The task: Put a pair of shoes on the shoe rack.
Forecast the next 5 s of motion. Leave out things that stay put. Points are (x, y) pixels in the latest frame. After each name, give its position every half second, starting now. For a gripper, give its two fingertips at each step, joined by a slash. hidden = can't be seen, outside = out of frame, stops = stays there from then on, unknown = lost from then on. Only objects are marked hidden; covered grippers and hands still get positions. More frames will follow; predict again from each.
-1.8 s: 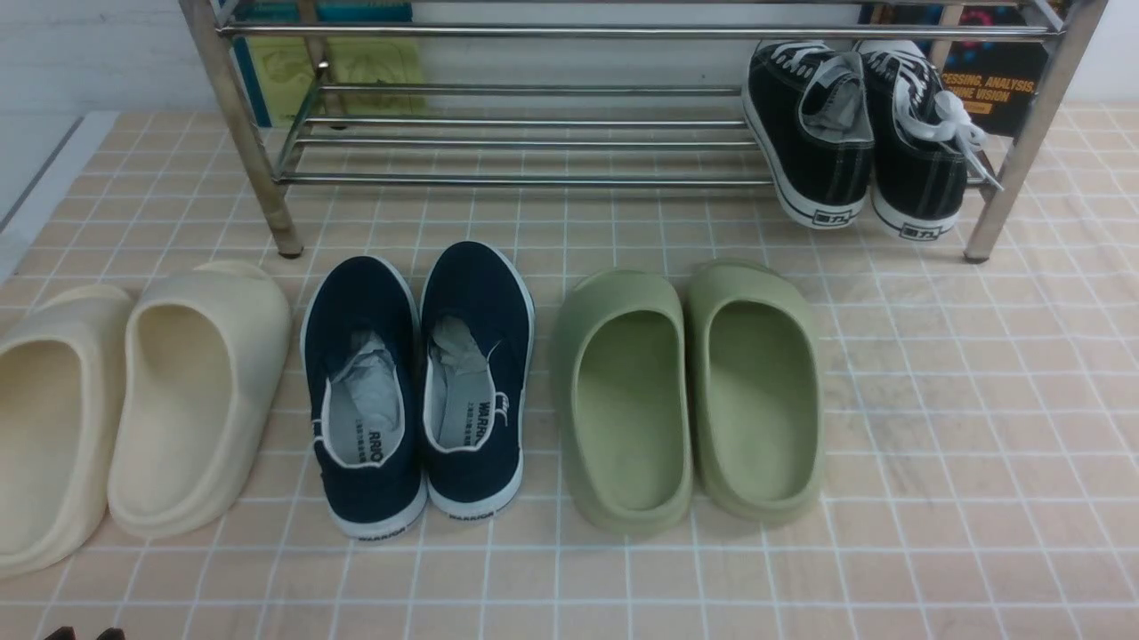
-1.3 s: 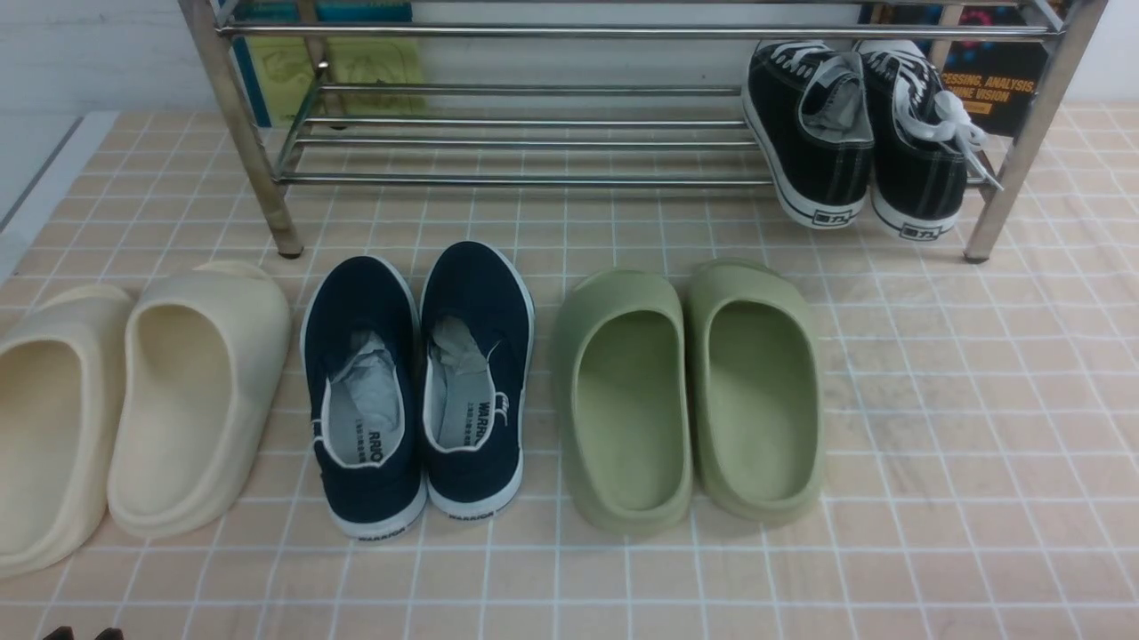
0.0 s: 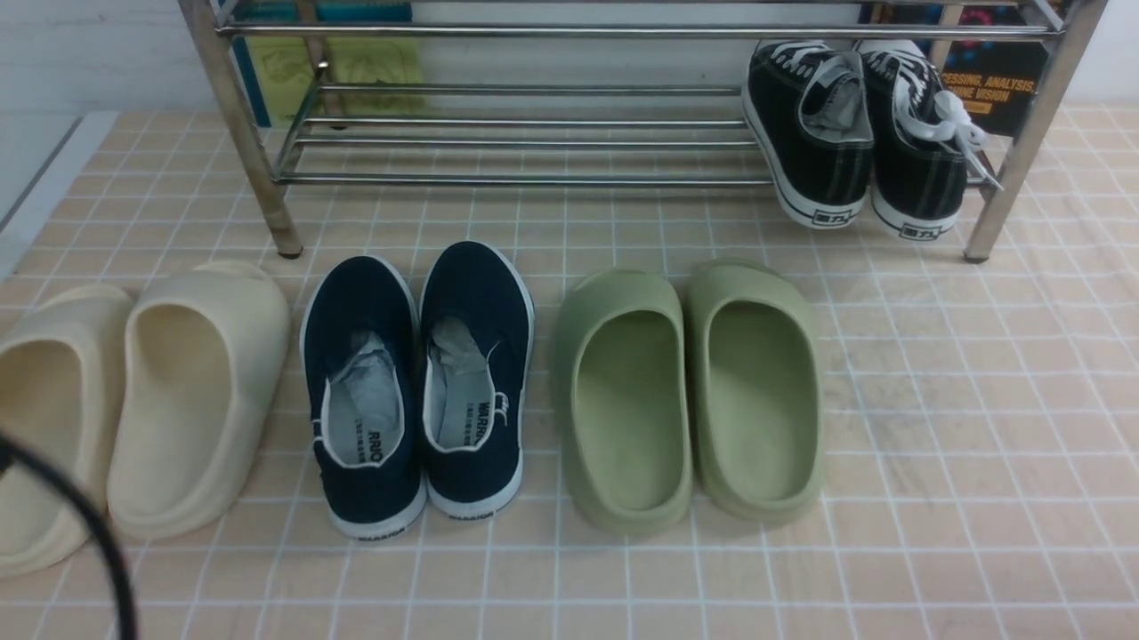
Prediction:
navy slip-on shoe: (365, 395) (365, 395) (365, 395) (348, 325) (392, 182) (415, 140) (424, 131) (418, 129) (408, 128) stops
robot's left gripper: outside (208, 421)/(263, 413) (329, 429)/(387, 427) (319, 372)/(326, 372) (398, 156)/(404, 155) (433, 115)/(441, 114) (403, 106)/(449, 100) (410, 113)/(417, 111) (355, 93)/(408, 85) (370, 194)/(429, 194) (464, 419)/(512, 426)

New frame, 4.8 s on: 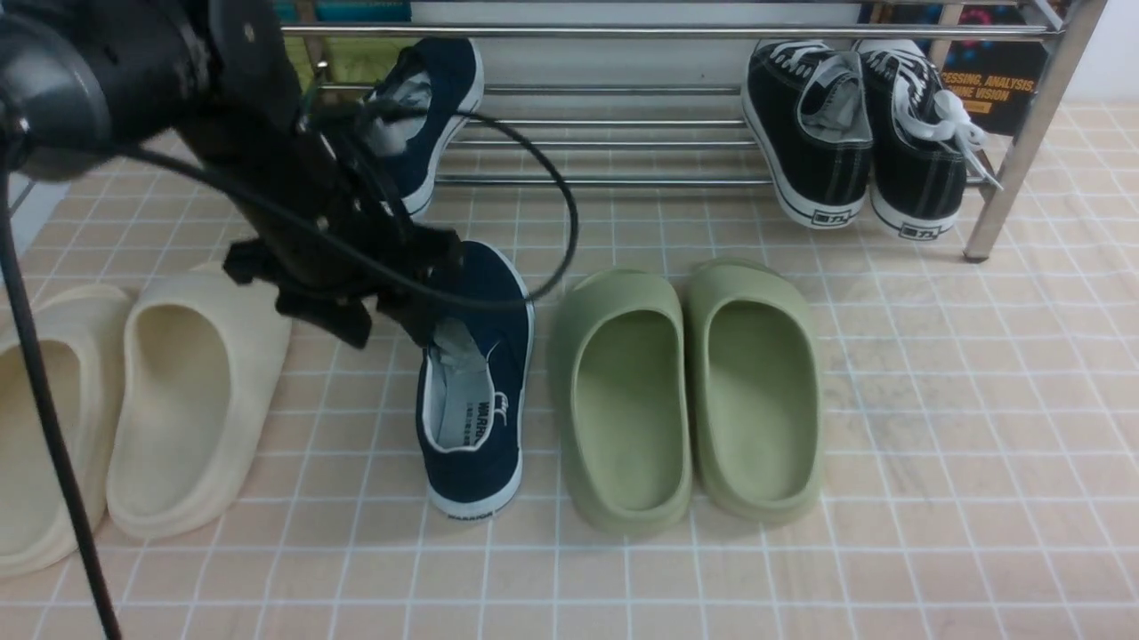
navy slip-on shoe: (475, 379) (487, 326) (509, 227) (526, 138) (508, 135) (508, 134) (505, 139) (505, 139) (506, 134) stops
robot's left gripper: (409, 331)/(469, 331) (479, 424)/(484, 425) (505, 239)/(510, 239) (546, 142)/(550, 142) (526, 115)/(570, 115) (538, 112)/(541, 112) (523, 87)/(565, 88) outside (516, 267)/(517, 268) (561, 188)/(562, 189) (484, 77)/(486, 78)

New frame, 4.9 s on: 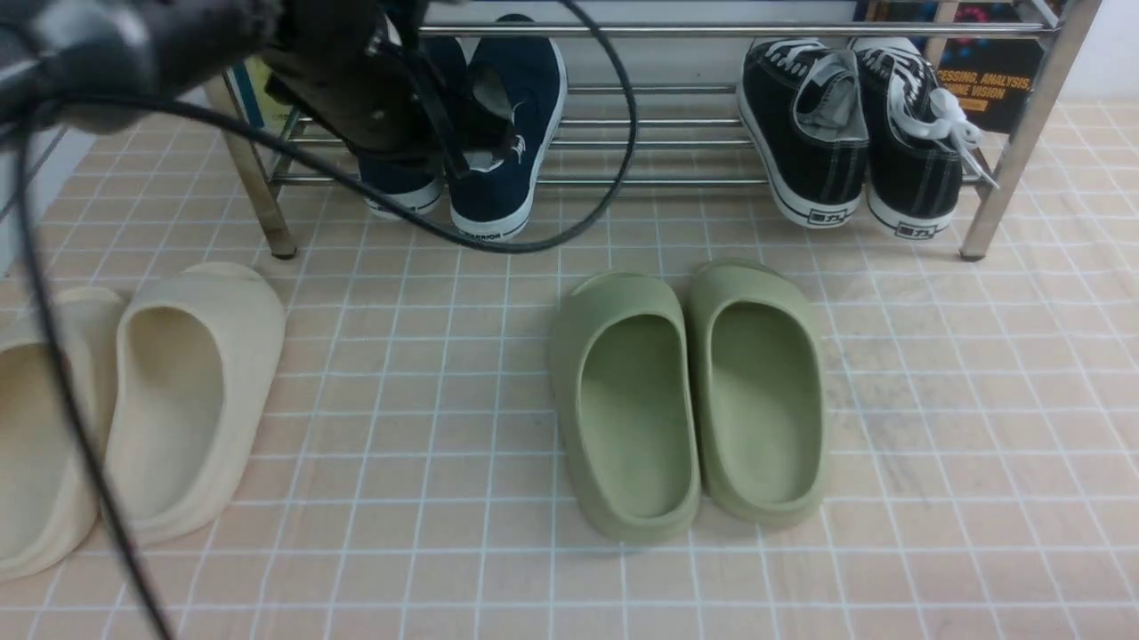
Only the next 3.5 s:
robot's left gripper: (492, 141)/(494, 141) (346, 207)/(350, 208) (299, 591)/(302, 593) (106, 571)/(110, 572) outside stops

